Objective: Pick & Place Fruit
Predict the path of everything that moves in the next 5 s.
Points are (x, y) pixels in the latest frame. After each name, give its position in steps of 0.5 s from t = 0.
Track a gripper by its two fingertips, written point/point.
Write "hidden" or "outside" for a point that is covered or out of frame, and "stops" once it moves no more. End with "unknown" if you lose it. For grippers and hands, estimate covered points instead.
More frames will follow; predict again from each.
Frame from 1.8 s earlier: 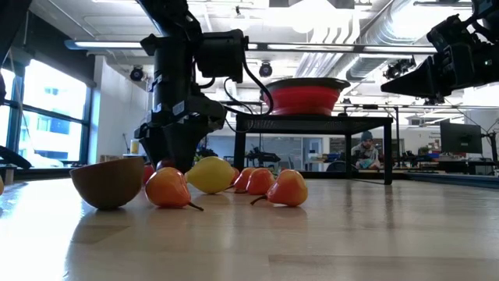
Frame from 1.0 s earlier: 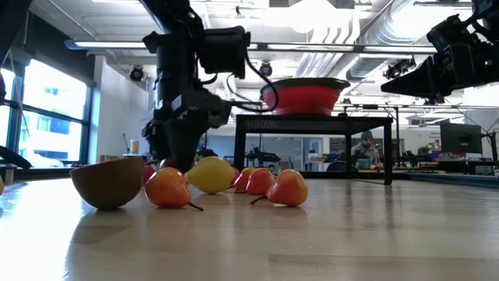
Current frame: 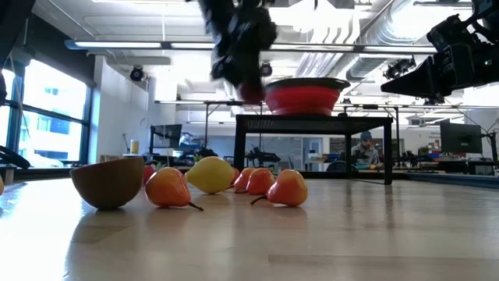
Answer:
dark red fruit: (251, 91) (282, 58) (298, 51) (294, 74) (292, 81) hidden hidden hidden hidden hidden hidden
robot's left gripper: (251, 101)/(260, 92) (291, 34)/(301, 23) (301, 63)/(311, 55) (288, 75)/(299, 70) (287, 75)/(302, 69) (294, 72)/(308, 65) (316, 60)/(322, 56) (332, 44)/(336, 42) (332, 44)/(335, 42) (334, 50)/(337, 48) (335, 75)/(339, 74)

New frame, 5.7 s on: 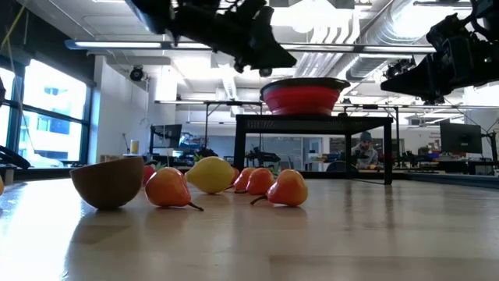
robot's left gripper: (294, 65)/(296, 63) (263, 69)/(265, 67) (247, 64)/(248, 63) (244, 75)/(245, 74) (242, 83)/(244, 82) stops

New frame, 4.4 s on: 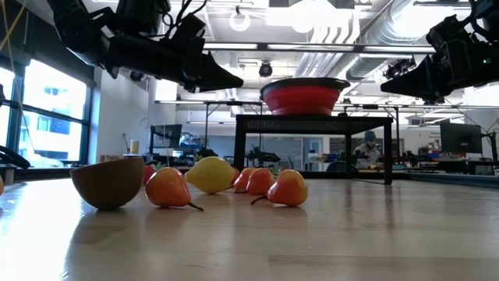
robot's left gripper: (243, 84)/(244, 83) (243, 84)/(244, 83) (242, 84)/(244, 83) (238, 88)/(244, 82) (237, 90)/(246, 81) (243, 89)/(253, 77) (203, 121)/(217, 113) (174, 142)/(183, 141) (161, 154)/(169, 156) (157, 163)/(165, 167) (162, 169)/(171, 174)

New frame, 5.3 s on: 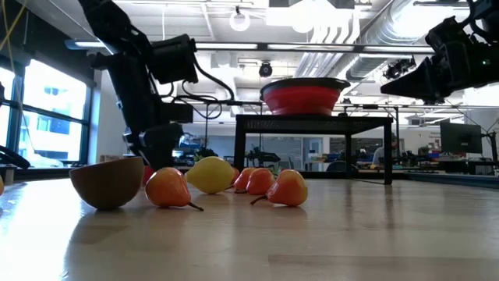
red strawberry: (150, 175) (150, 175) (151, 175) (152, 175) (158, 171) (190, 143) (239, 84) (271, 25) (277, 42) (284, 59) (288, 69)
robot's left gripper: (158, 179)/(168, 185) (158, 180)/(169, 185) (158, 181)/(169, 185) (161, 182)/(167, 185) (161, 182)/(167, 184) (197, 155)/(203, 155) (258, 79)/(264, 75) (279, 29)/(286, 23) (286, 51)/(292, 45) (293, 69)/(300, 64) (295, 67)/(302, 63)

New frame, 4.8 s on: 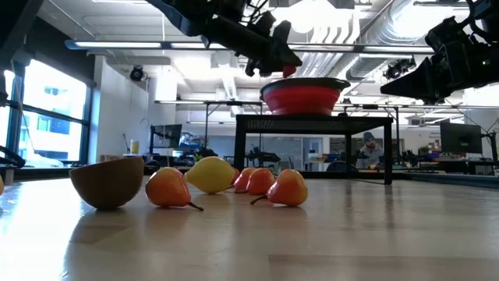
robot's left gripper: (295, 70)/(302, 65) (295, 67)/(302, 63) (293, 66)/(305, 59) (295, 64)/(306, 54) (293, 58)/(301, 43) (280, 66)/(286, 53) (278, 53)/(286, 35) (240, 76)/(249, 61) (229, 82)/(238, 68) (216, 96)/(237, 72) (217, 104)/(243, 79)

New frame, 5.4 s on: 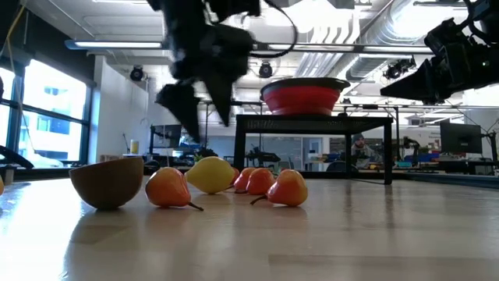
yellow lemon: (211, 175) (201, 175) (192, 174) (182, 174) (172, 174) (187, 175) (191, 174) (190, 174) (187, 175) (186, 175) (192, 175)
robot's left gripper: (196, 144)/(224, 131) (193, 169)/(222, 161) (189, 184)/(219, 179) (175, 184)/(203, 180) (171, 185)/(196, 179) (180, 183)/(208, 176) (165, 178)/(206, 163) (173, 180)/(219, 166) (168, 183)/(219, 177) (168, 184)/(214, 176) (168, 184)/(215, 180)

